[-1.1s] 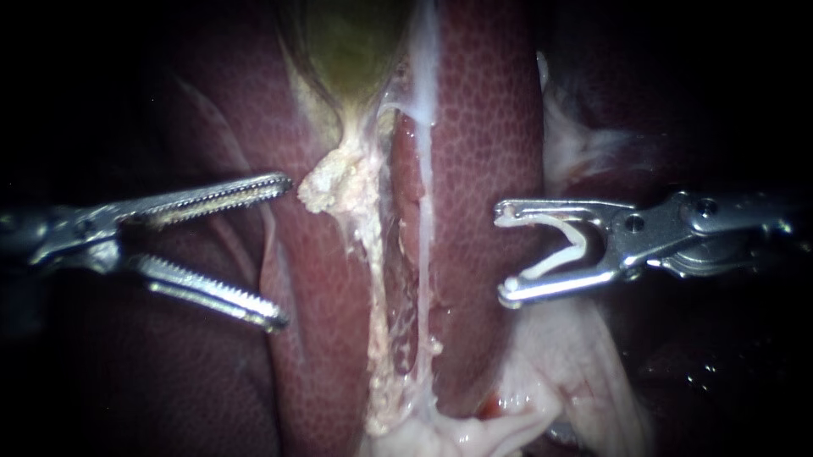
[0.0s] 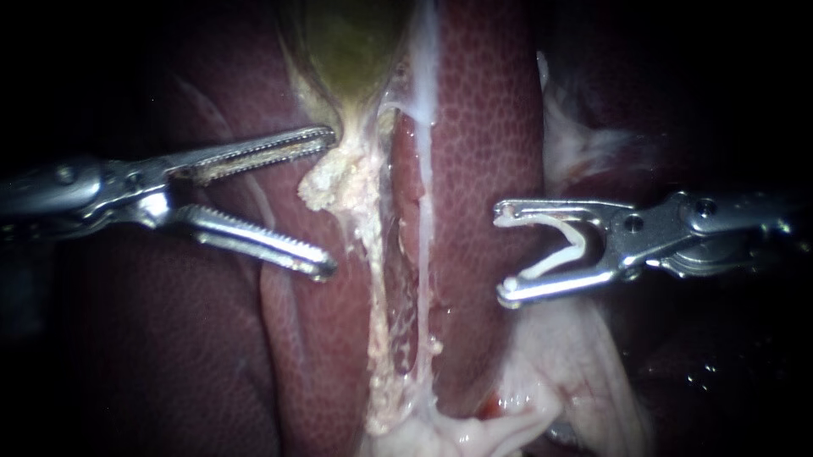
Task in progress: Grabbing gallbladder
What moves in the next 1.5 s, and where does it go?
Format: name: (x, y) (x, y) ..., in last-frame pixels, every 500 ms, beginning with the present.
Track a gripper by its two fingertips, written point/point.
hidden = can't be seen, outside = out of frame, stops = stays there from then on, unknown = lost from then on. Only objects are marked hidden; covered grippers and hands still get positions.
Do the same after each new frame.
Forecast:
left gripper: (333, 135)/(333, 270) (375, 199)/(375, 207) (360, 187)/(360, 194) (302, 149)/(302, 156)

